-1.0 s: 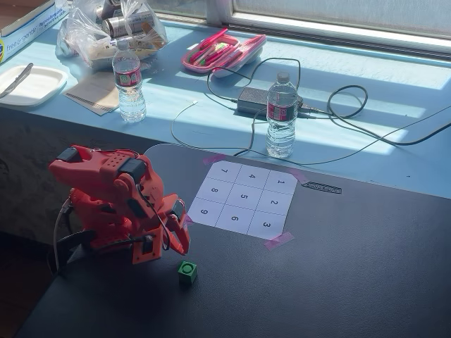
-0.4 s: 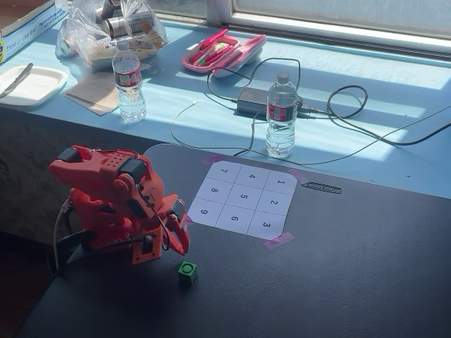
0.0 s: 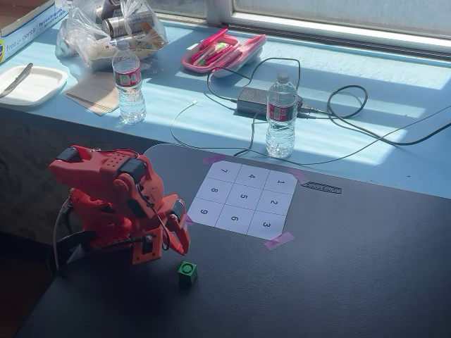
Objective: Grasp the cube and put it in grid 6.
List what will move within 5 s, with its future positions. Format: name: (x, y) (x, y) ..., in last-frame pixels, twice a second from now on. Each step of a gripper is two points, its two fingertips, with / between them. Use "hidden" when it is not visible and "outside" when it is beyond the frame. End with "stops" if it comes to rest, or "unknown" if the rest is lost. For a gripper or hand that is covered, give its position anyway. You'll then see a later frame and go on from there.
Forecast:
green cube: (187, 273) (187, 273) (187, 273) (187, 273) (187, 273) (187, 273) (187, 273) (185, 272) (190, 264) (218, 232) hidden
gripper: (192, 252)/(192, 252) (192, 253)/(192, 253) (192, 253)/(192, 253) (191, 253)/(190, 253) (191, 248)/(180, 247) (187, 258)/(168, 252) (185, 271)/(166, 261) (187, 280)/(177, 274) (194, 274)/(187, 270) (223, 240)/(214, 238) (235, 213)/(226, 212)

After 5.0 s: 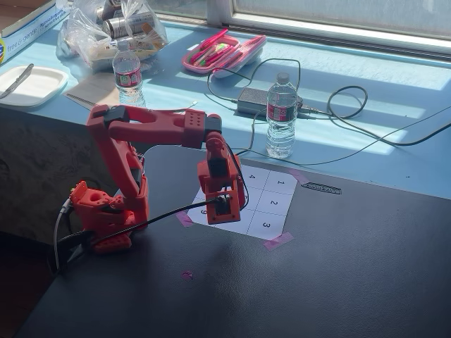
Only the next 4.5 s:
gripper: (235, 213)/(226, 212) (235, 214)/(227, 214) (234, 217)/(211, 217) (241, 212)/(227, 212) (221, 237)/(220, 237) (205, 248)/(205, 248) stops

